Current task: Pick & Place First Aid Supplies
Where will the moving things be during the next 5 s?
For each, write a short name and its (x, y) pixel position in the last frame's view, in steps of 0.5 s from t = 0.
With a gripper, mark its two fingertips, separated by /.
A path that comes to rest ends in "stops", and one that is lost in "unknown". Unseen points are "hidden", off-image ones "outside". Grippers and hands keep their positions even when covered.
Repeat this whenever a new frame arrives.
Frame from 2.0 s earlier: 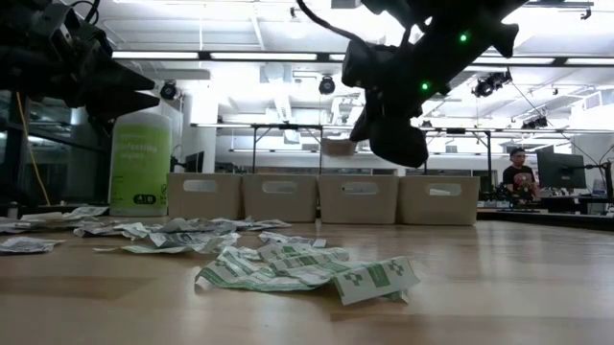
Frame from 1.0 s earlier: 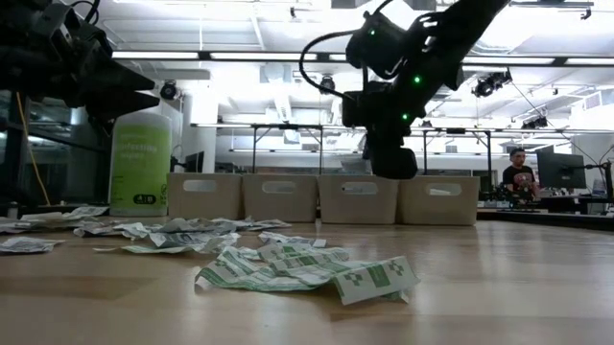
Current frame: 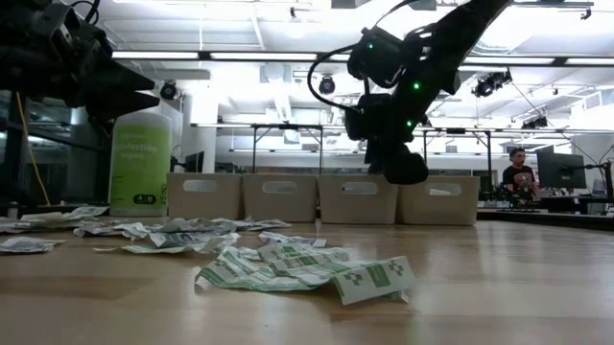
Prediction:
white bandage packet: (269, 225) (269, 225) (269, 225) (269, 225) (269, 225) (269, 225) (269, 225) (269, 225) (267, 223) (274, 210) (305, 185)
robot's right gripper: (369, 173)/(366, 164) (337, 144)/(337, 133) (310, 167)/(307, 159) (290, 195)/(289, 183) (285, 189)/(295, 191) (270, 202)/(282, 208) (265, 214)/(278, 219) (263, 218)/(275, 222) (271, 222)/(271, 223) (276, 198)/(276, 198) (292, 190)/(292, 190)

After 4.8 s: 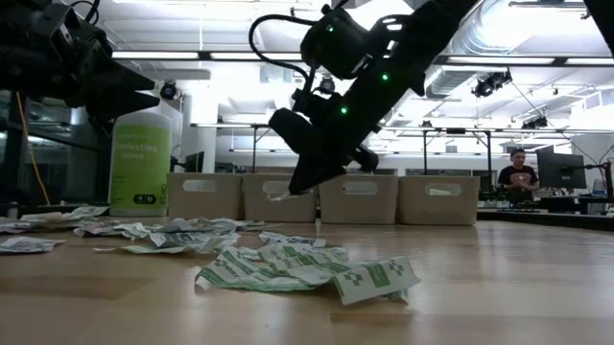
white bandage packet: (289, 196) (329, 170) (363, 156) (366, 177) (363, 180) (363, 180) (363, 180) hidden hidden hidden hidden
robot's right gripper: (290, 189)/(291, 189) (318, 163)/(318, 163) (368, 153)/(368, 153) (370, 175)/(370, 175) (369, 176)/(369, 176) (368, 177)/(368, 177) (366, 177)/(370, 177) (360, 164)/(372, 163) (339, 138)/(347, 141) (315, 154)/(314, 149) (305, 204)/(299, 189)

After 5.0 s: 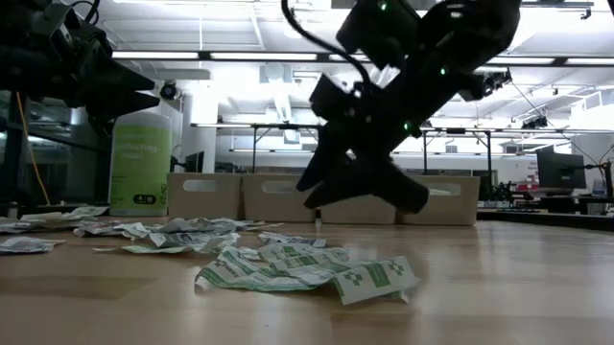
thin beige bandage strip: (253, 235) (253, 235) (253, 235) (253, 235) (261, 225) (271, 213) (296, 187) (332, 151) (393, 146) (431, 155) (439, 166)
robot's right gripper: (305, 204)/(299, 189) (305, 220)/(294, 203) (280, 230)/(269, 212) (290, 244)/(278, 229) (291, 238)/(290, 237) (301, 206)/(301, 206) (309, 168)/(309, 168) (340, 139)/(340, 139) (403, 141)/(403, 141) (447, 147)/(447, 147) (452, 154)/(452, 154)

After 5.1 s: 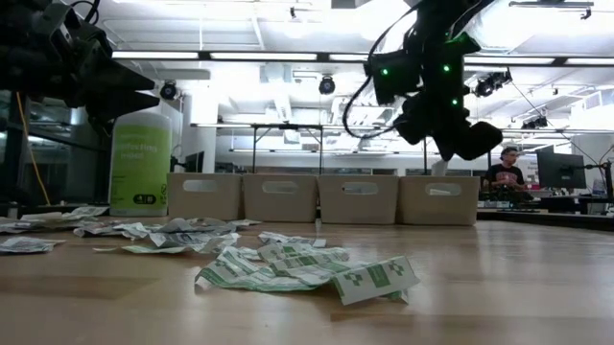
thin beige bandage strip: (439, 169) (431, 178) hidden hidden hidden hidden hidden hidden hidden hidden hidden
robot's right gripper: (449, 159)/(449, 159) (439, 170)/(439, 170) (440, 171)/(436, 169) (438, 159)/(433, 152) (402, 137)/(401, 137) (363, 113)/(355, 115) (330, 168)/(317, 163) (283, 213)/(275, 203) (271, 226)/(264, 215) (270, 251)/(265, 240) (307, 277)/(304, 273)

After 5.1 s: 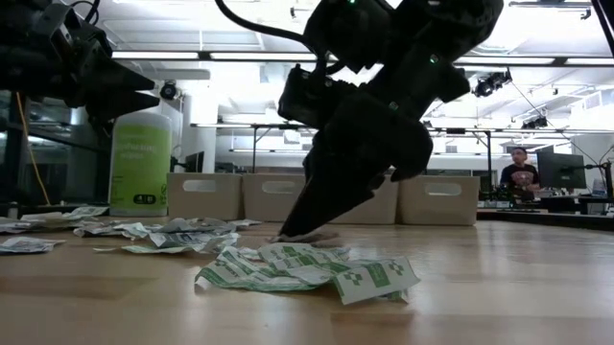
blue-printed white bandage packet: (304, 238) (328, 238) (407, 212) (453, 194) (434, 168) (398, 159) (374, 160) (369, 172) hidden hidden hidden
robot's right gripper: (311, 280)/(309, 277) (323, 266)/(323, 266) (389, 206)/(389, 206) (447, 190)/(447, 190) (425, 164)/(425, 164) (397, 136)/(397, 136) (371, 150)/(371, 150) (362, 168)/(362, 168) (360, 173)/(365, 173) (357, 157)/(365, 157) (360, 130)/(360, 135)

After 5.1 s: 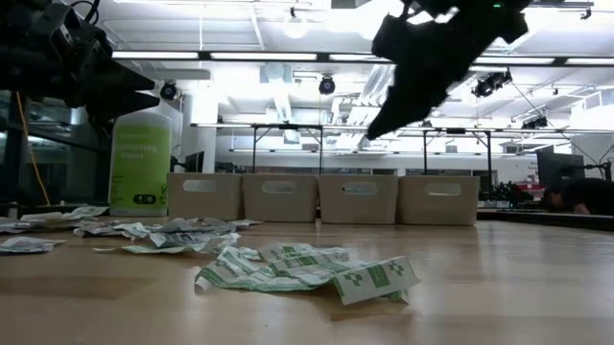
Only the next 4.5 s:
robot's right gripper: (368, 132)/(367, 138) (410, 147)/(411, 160) (439, 161)/(430, 171) (357, 210)/(358, 207) (357, 194)/(348, 185) (373, 223)/(348, 210) (311, 204)/(286, 193) (327, 220)/(296, 212) (317, 213)/(286, 208) (292, 198)/(264, 198)

